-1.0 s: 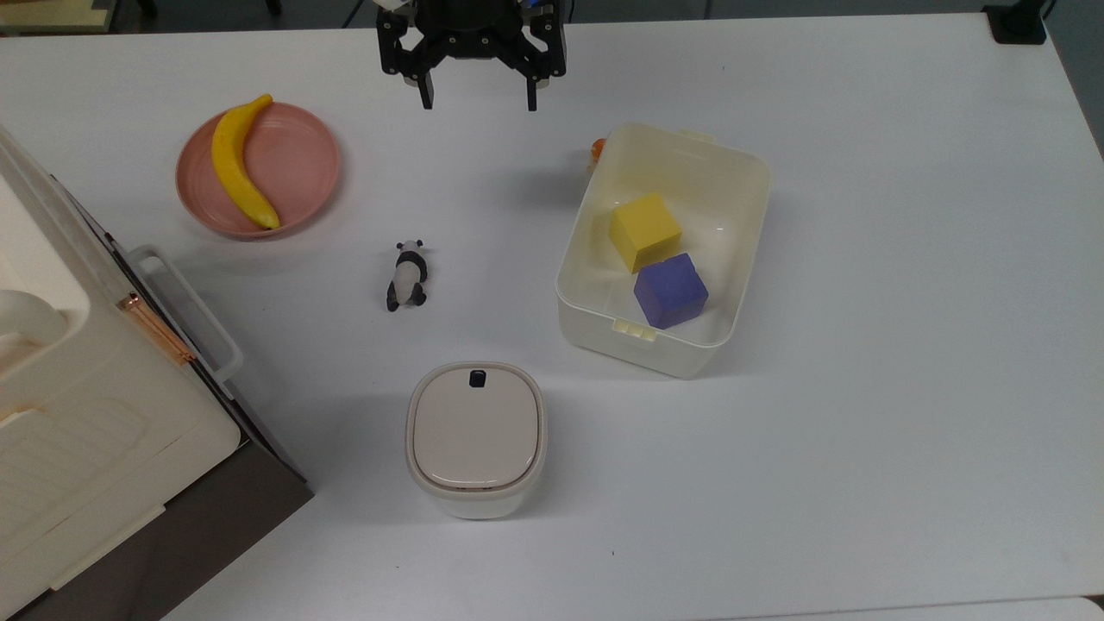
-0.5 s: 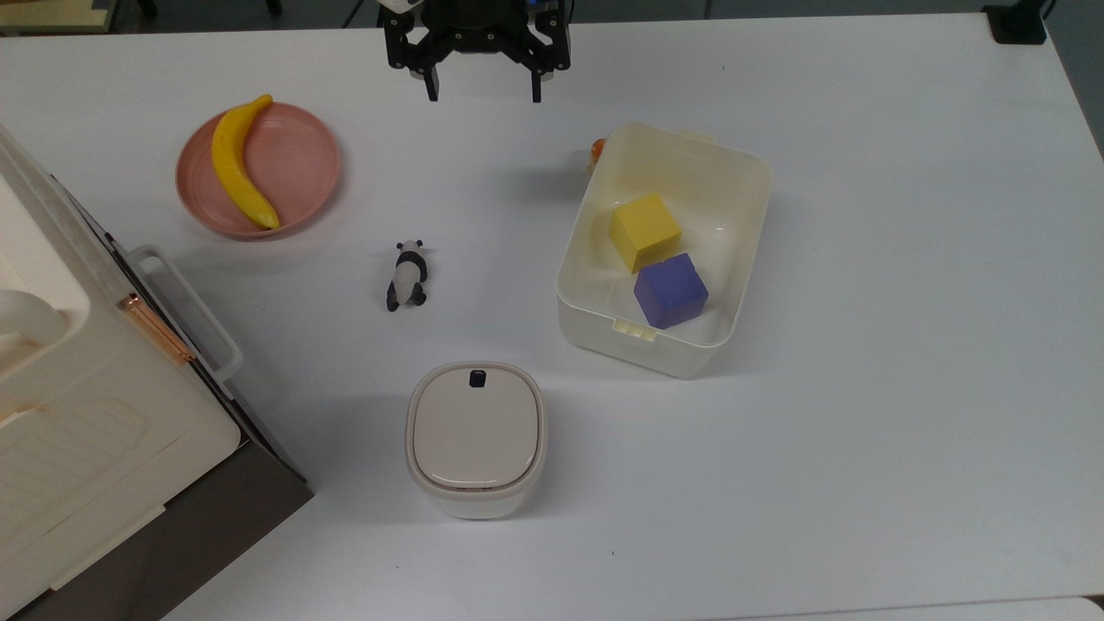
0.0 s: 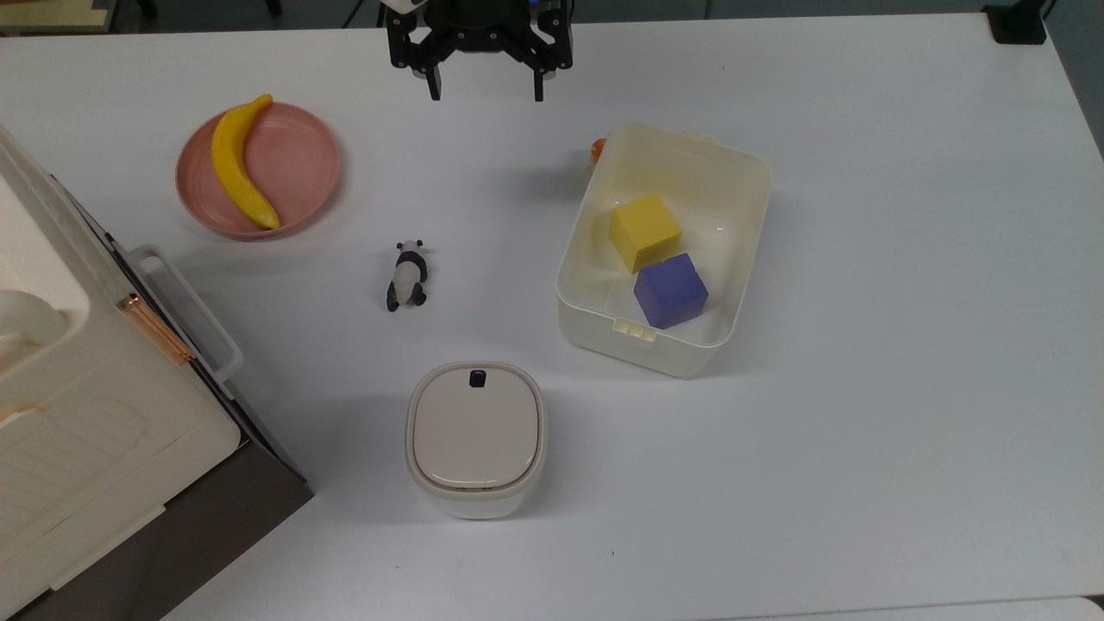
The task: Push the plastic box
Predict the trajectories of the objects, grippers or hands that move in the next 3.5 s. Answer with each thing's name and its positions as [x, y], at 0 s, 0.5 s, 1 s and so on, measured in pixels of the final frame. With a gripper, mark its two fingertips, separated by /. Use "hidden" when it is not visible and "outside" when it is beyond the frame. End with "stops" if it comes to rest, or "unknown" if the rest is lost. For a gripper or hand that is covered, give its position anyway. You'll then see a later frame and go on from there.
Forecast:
translucent plastic box: [664, 248] [664, 248] [664, 248] [664, 248] [673, 255] [709, 283] [732, 305] [737, 307]
yellow cube: [645, 231] [645, 231] [645, 231] [645, 231] [657, 236] [708, 264] [722, 284] [724, 285]
blue cube: [671, 290] [671, 290] [671, 290] [671, 290] [676, 295] [699, 330] [724, 351] [730, 352]
gripper: [440, 93]/[534, 94] [439, 95]/[528, 75] [459, 133]/[526, 92] [521, 194]/[568, 147] [550, 189]/[600, 148] [596, 230]/[657, 199] [609, 264]/[661, 226] [530, 212]/[603, 192]

